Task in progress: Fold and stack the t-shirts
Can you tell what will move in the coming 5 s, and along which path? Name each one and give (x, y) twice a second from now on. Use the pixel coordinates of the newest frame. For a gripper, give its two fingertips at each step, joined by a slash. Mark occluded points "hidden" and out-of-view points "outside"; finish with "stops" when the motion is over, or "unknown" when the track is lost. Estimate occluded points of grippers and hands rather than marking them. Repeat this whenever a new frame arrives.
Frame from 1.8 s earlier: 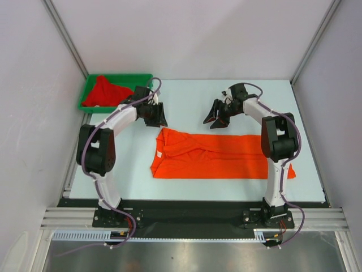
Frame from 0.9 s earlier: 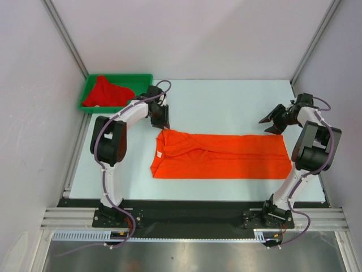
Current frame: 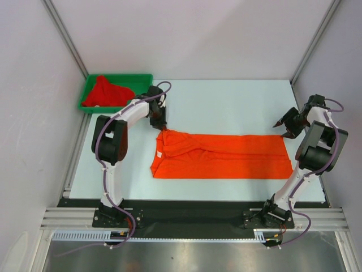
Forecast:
robot's left gripper: (164, 130)/(166, 130) (165, 128)/(165, 128) (165, 127)/(165, 127) (162, 128)/(162, 128) (158, 126)/(158, 126) (150, 125)/(157, 124) (165, 130)/(170, 129) (160, 137)/(166, 137) (156, 132)/(163, 132) (160, 145)/(169, 145) (165, 147)/(168, 147)
robot's right gripper: (274, 127)/(282, 136) (278, 131)/(284, 137) (278, 134)/(284, 139) (280, 138)/(280, 138) (280, 138)/(280, 138) (283, 130)/(289, 135) (231, 108)/(239, 112) (192, 128)/(198, 132) (187, 136)/(192, 139) (188, 140)/(190, 142) (188, 139)/(191, 141)

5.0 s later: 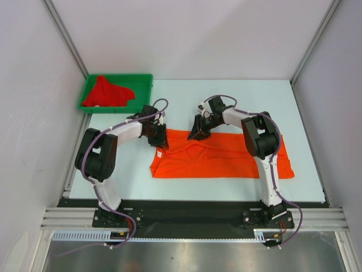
robot's left gripper: (164, 147)/(168, 147) (169, 145)/(169, 145) (169, 141)/(169, 141) (170, 148)/(170, 148) (168, 150)/(168, 150) (161, 157)/(168, 157) (168, 149)/(175, 149) (158, 137)/(166, 136) (159, 134)/(162, 133) (157, 133)/(158, 133) (150, 133)/(155, 132)
robot's right gripper: (188, 139)/(191, 141) (189, 140)/(190, 140) (190, 140)/(190, 140) (191, 142)/(191, 142) (189, 143)/(191, 145) (194, 155)/(198, 158) (191, 141)/(195, 143) (205, 142)/(210, 145) (209, 139)/(212, 141) (219, 146)/(220, 147) (203, 143)/(210, 145)

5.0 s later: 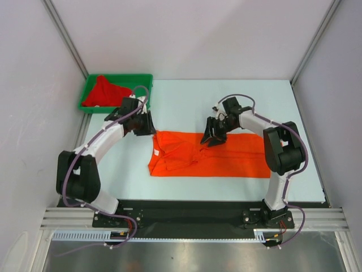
robot's left gripper: (151, 133)/(156, 133) (163, 162)/(167, 161) (166, 167)/(171, 165) (169, 167)/(171, 166) (172, 165)/(173, 164) (175, 164)/(175, 164) (173, 168)/(174, 167) (162, 171)/(172, 168) (145, 173)/(157, 167) (150, 177)/(160, 168) (154, 172)/(160, 166)
robot's right gripper: (202, 143)/(208, 146) (194, 156)/(198, 158) (195, 158)/(199, 160) (197, 158)/(202, 160) (195, 159)/(199, 161) (199, 160)/(199, 160) (202, 160)/(202, 160) (206, 159)/(210, 161) (196, 121)/(205, 121) (176, 124)/(181, 124) (172, 135)/(174, 135)

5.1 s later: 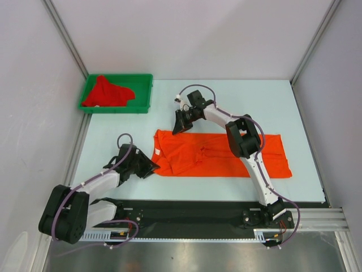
orange t-shirt: (219, 155) (219, 151) (218, 141) (216, 134) (214, 133) (214, 133) (214, 133) (214, 133) (214, 133) (213, 134) (203, 138)
robot's left gripper: (155, 170)/(158, 167) (156, 152)/(156, 152) (165, 110)/(165, 110) (161, 103)/(163, 101) (154, 99)/(164, 95) (188, 149)/(196, 144) (216, 176)/(222, 169) (237, 182)/(243, 176) (235, 185)/(242, 178) (238, 182)/(238, 182) (197, 185)/(197, 185)
robot's right gripper: (173, 135)/(173, 135) (181, 124)/(181, 124) (196, 99)/(196, 99) (199, 91)/(201, 91) (216, 79)/(224, 85) (233, 101)/(245, 108) (240, 126)/(252, 134) (248, 125)/(260, 133) (250, 129)/(262, 137) (250, 129)/(262, 137) (230, 134)/(242, 140)

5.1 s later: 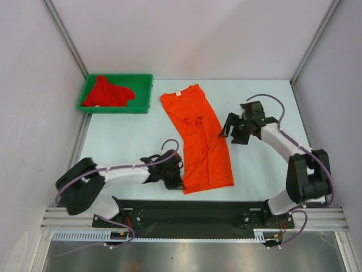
orange t-shirt: (200, 139) (194, 142) (191, 143) (191, 143) (195, 136) (196, 133) (196, 133) (196, 133) (197, 134) (199, 136) (200, 137)
robot's left gripper: (184, 187)/(184, 187) (161, 191)/(167, 189) (160, 184)/(171, 184) (155, 167)/(166, 165) (156, 166)/(168, 162) (162, 167)/(173, 163) (164, 171)/(174, 168) (168, 172)/(175, 169) (170, 177)/(175, 174) (180, 187)/(181, 187) (182, 190)/(182, 190)
robot's right gripper: (220, 136)/(232, 141) (196, 113)/(208, 117) (202, 100)/(212, 104) (201, 96)/(204, 98) (211, 91)/(211, 91) (215, 85)/(221, 90) (231, 104)/(240, 113) (217, 162)/(224, 167) (213, 175)/(219, 179) (219, 184)/(219, 184) (224, 186)/(224, 186)

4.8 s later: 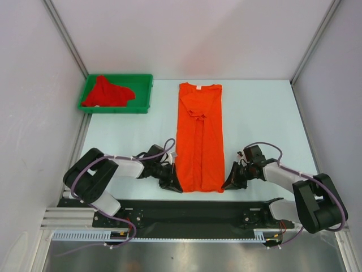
orange t-shirt: (200, 138) (200, 130) (200, 119) stops
robot's left gripper: (182, 191)/(182, 191) (191, 158)/(191, 158) (187, 126)/(187, 126) (188, 122)/(188, 122) (187, 121)/(187, 120) (176, 115)/(183, 112) (181, 125)/(186, 123) (186, 116)/(190, 114) (181, 108)/(186, 105) (192, 140)/(197, 138) (186, 138)/(191, 137)
robot's right gripper: (222, 188)/(222, 188) (222, 157)/(222, 157) (221, 128)/(221, 128) (220, 123)/(220, 123) (220, 119)/(220, 119) (224, 110)/(229, 114) (205, 125)/(207, 126) (201, 113)/(202, 114) (210, 111)/(212, 113) (211, 144)/(212, 145) (217, 141)/(218, 142)

